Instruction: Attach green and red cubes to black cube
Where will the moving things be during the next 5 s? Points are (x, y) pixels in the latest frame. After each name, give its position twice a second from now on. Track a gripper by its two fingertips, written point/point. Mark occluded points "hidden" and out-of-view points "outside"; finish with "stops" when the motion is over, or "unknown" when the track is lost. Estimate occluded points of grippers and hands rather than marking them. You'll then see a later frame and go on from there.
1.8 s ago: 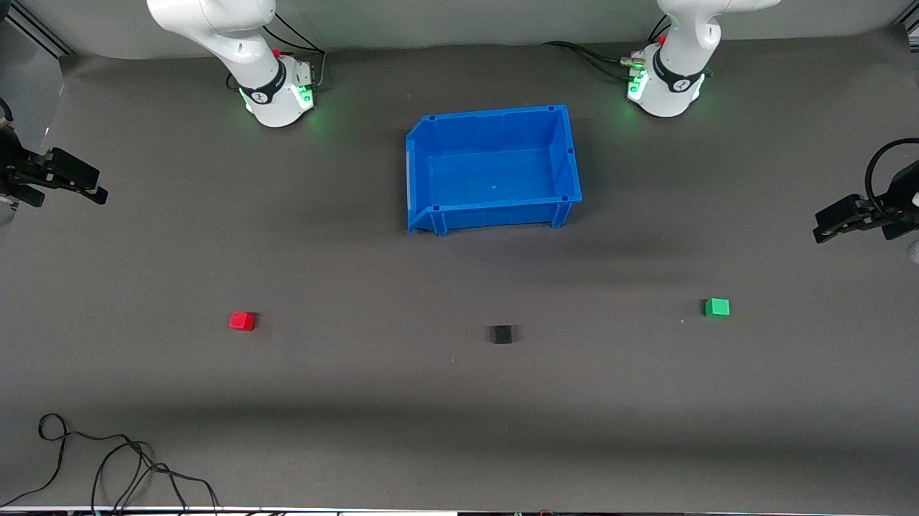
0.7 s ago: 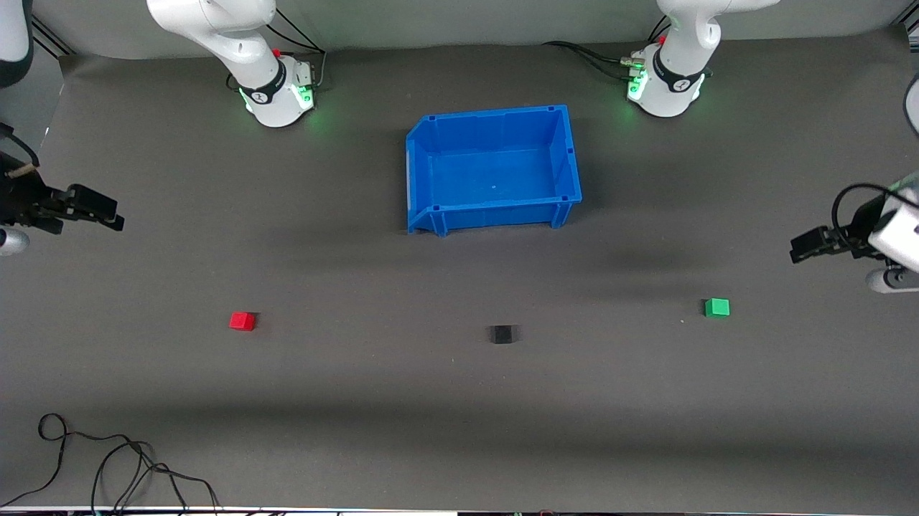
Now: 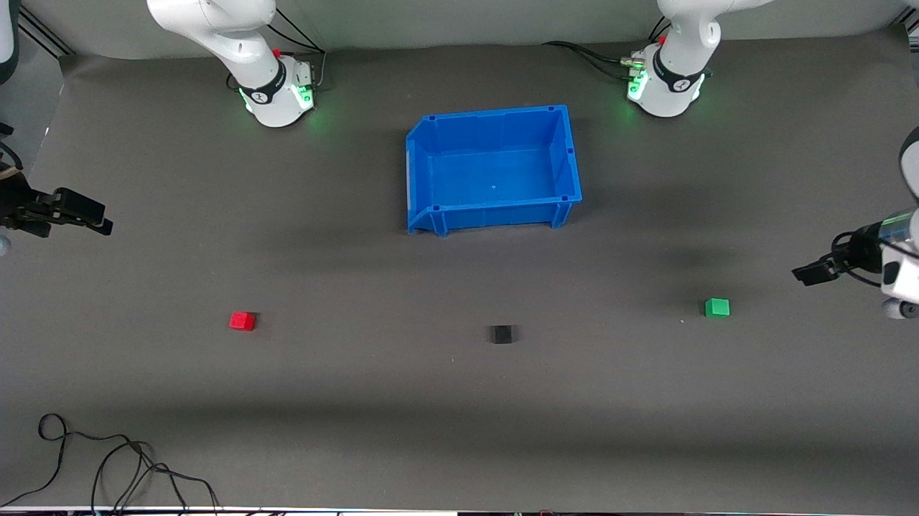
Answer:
red cube: (243, 321) (243, 321) (243, 321) (243, 321) (243, 321) (243, 321) (243, 321) (243, 322) (250, 330) (276, 347) (340, 354)
green cube: (717, 308) (717, 308) (717, 308) (717, 308) (717, 308) (717, 308) (723, 309) (734, 314) (718, 320) (672, 331) (601, 342)
robot's left gripper: (798, 274)/(839, 252) (780, 291)/(804, 254) (759, 309)/(765, 269) (735, 318)/(738, 280) (728, 326)/(728, 291) (717, 318)/(718, 297) (720, 318)/(721, 302) (735, 324)/(735, 307) (723, 330)/(722, 313) (674, 340)/(671, 322) (595, 360)/(593, 343)
robot's right gripper: (53, 232)/(109, 230) (65, 227)/(110, 245) (143, 242)/(157, 284) (180, 281)/(188, 322) (209, 289)/(212, 328) (225, 302)/(222, 338) (237, 307)/(234, 343) (242, 309)/(240, 341) (250, 320)/(250, 336) (279, 343)/(278, 360) (342, 349)/(341, 366)

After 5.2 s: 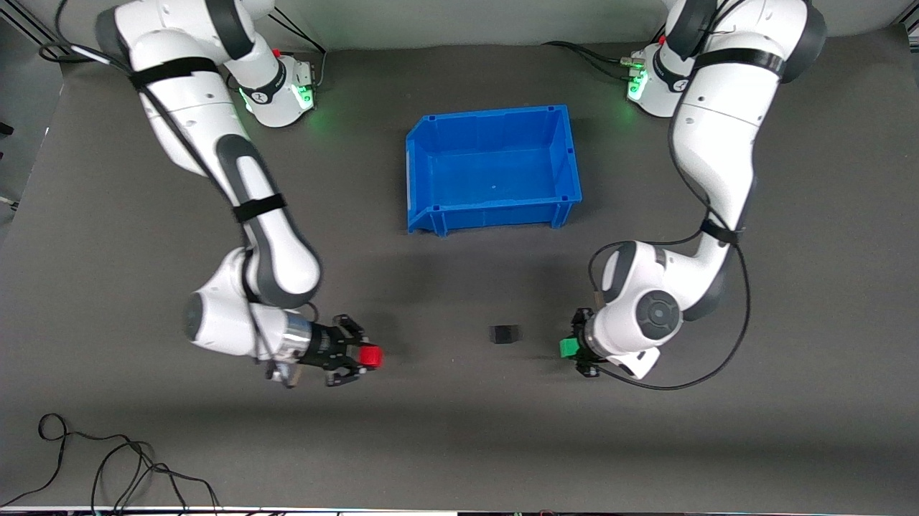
red cube: (369, 355) (428, 338) (470, 323) (479, 332) (485, 337) stops
green cube: (570, 347) (546, 343) (531, 334) (525, 336) stops
robot's left gripper: (572, 357)/(571, 340) (548, 353)/(545, 336) (532, 344)/(530, 328) (528, 347)/(524, 331) (523, 344)/(520, 328) (524, 348)/(519, 323) (529, 360)/(520, 321) (588, 362)/(583, 318) (660, 342)/(681, 300) (716, 309)/(756, 278) (783, 270)/(832, 244)
robot's right gripper: (372, 350)/(371, 367) (431, 335)/(431, 352) (472, 319)/(474, 334) (481, 334)/(482, 349) (485, 335)/(486, 350) (489, 332)/(491, 347) (487, 333)/(488, 350) (483, 327)/(486, 362) (440, 322)/(446, 364) (318, 297)/(330, 345) (199, 255)/(228, 292)

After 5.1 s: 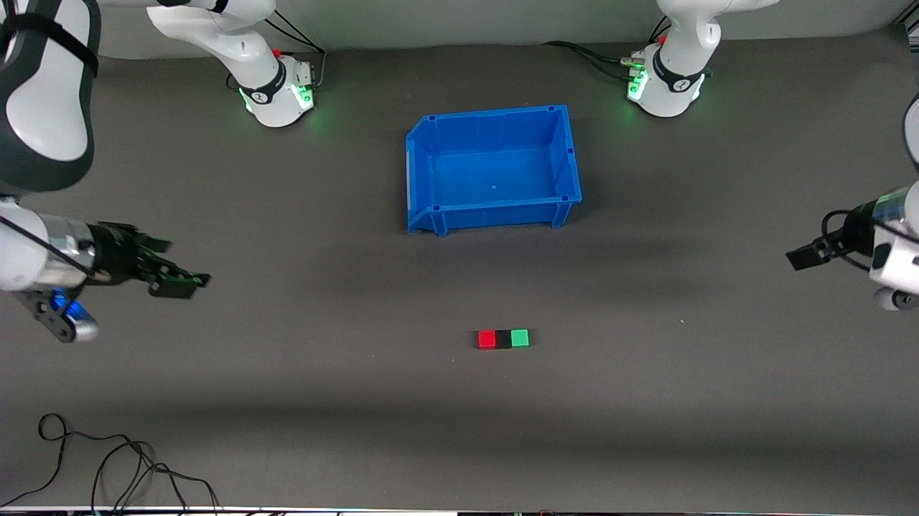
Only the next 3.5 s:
robot's left gripper: (791, 258)/(842, 234) (797, 238)/(852, 220) (825, 223)/(887, 219) (842, 227)/(904, 222) (807, 229)/(871, 230) (815, 219)/(880, 219) (809, 216)/(873, 217) (808, 215)/(872, 216)
robot's right gripper: (169, 247)/(205, 279) (81, 233)/(135, 249) (71, 235)/(125, 247) (62, 234)/(114, 246) (56, 221)/(105, 231) (74, 221)/(123, 229) (60, 221)/(111, 229) (49, 214)/(101, 222)

